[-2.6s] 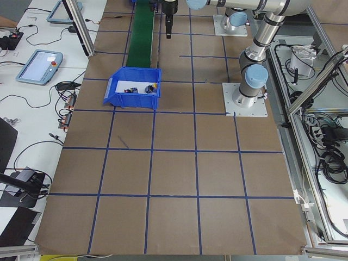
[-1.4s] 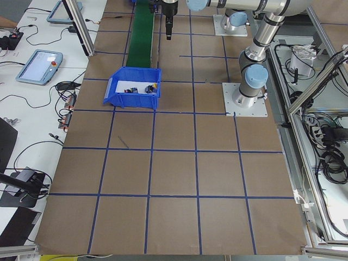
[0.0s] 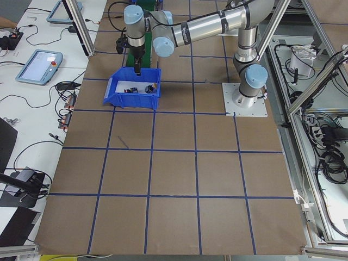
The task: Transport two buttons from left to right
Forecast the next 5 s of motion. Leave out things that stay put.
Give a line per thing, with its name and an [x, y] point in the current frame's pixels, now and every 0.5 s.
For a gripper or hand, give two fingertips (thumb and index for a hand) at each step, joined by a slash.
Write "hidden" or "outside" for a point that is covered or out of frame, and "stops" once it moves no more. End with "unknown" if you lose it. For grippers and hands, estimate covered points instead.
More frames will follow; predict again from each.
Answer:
red-capped push button: [131, 90] [131, 90] [131, 90] [131, 90] [131, 87] [132, 75] [133, 63] [133, 53] [132, 49] [134, 51] [136, 52]
robot's left gripper: [139, 75]/[141, 64] [137, 82]/[138, 71] [135, 88]/[137, 77] [136, 94]/[137, 83] [136, 96]/[138, 86] [135, 93]/[135, 89] [137, 77]/[137, 73] [138, 57]/[138, 53] [138, 53]/[137, 50] [142, 54]/[142, 51] [142, 56]/[141, 53]

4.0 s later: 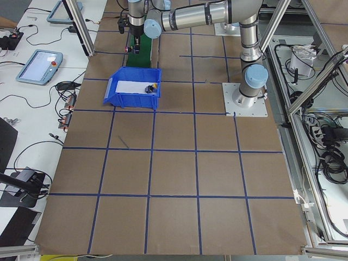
robot's left gripper: [138, 54]/[137, 50] [142, 54]/[142, 51] [142, 56]/[141, 53] [141, 57]/[140, 49] [134, 57]/[133, 47] [130, 69]/[130, 57] [138, 82]/[137, 70] [146, 88]/[145, 77] [150, 91]/[150, 80] [152, 93]/[151, 83] [153, 94]/[152, 85]
robot's right gripper: outside outside outside outside outside outside outside [155, 10]/[153, 2] [149, 24]/[148, 17] [146, 32]/[147, 24] [146, 42]/[145, 34]

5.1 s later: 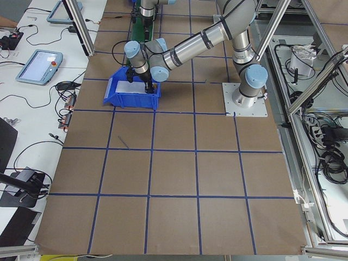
yellow-capped push button: [151, 88] [146, 82] [140, 72] [133, 52] [133, 44] [133, 41] [135, 42] [136, 43] [139, 45] stops
robot's left gripper: [153, 94]/[152, 86] [149, 92]/[149, 87] [140, 75]/[140, 70] [134, 58]/[134, 52] [135, 47]/[134, 42] [134, 46]/[134, 41] [136, 47]/[135, 43] [136, 48]/[136, 44] [136, 49]/[135, 39] [134, 51]/[133, 41] [141, 51]/[140, 41]
robot's right gripper: [146, 43]/[145, 35] [146, 46]/[145, 38] [145, 44]/[144, 41] [140, 33]/[139, 30] [141, 8]/[140, 5] outside outside outside outside outside outside

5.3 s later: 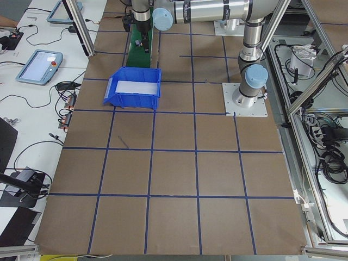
yellow-capped push button: [141, 43] [141, 41] [142, 40] [142, 38] [142, 37] [142, 36] [142, 34] [142, 33] [143, 32] stops
robot's left gripper: [147, 53]/[145, 42] [152, 53]/[150, 41] [151, 56]/[151, 45] [152, 59]/[151, 48] [153, 58]/[152, 48] [153, 52]/[153, 42] stops
robot's right gripper: outside outside outside outside outside outside outside [135, 12]/[135, 5] [132, 25]/[133, 18] [137, 31]/[138, 23] [138, 31]/[138, 25]

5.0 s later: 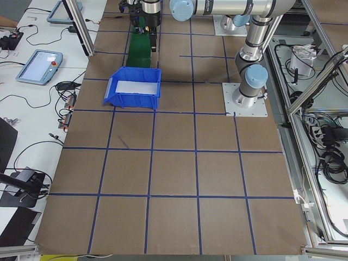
robot's right gripper: [138, 31]/[138, 25] [138, 30]/[138, 27] [135, 14]/[135, 11] outside outside outside outside outside outside outside outside

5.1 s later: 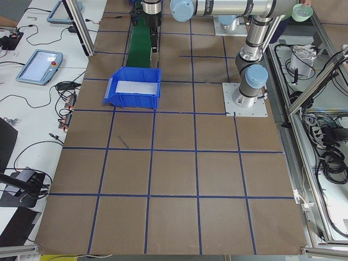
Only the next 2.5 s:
hand on the left: [305, 6]/[310, 7] [312, 34]/[312, 39] [319, 61]/[315, 72] outside outside outside
robot's left gripper: [155, 52]/[154, 42] [155, 52]/[154, 42] [155, 52]/[154, 42] [156, 48]/[156, 38] [158, 41]/[160, 31] [159, 41]/[161, 31]

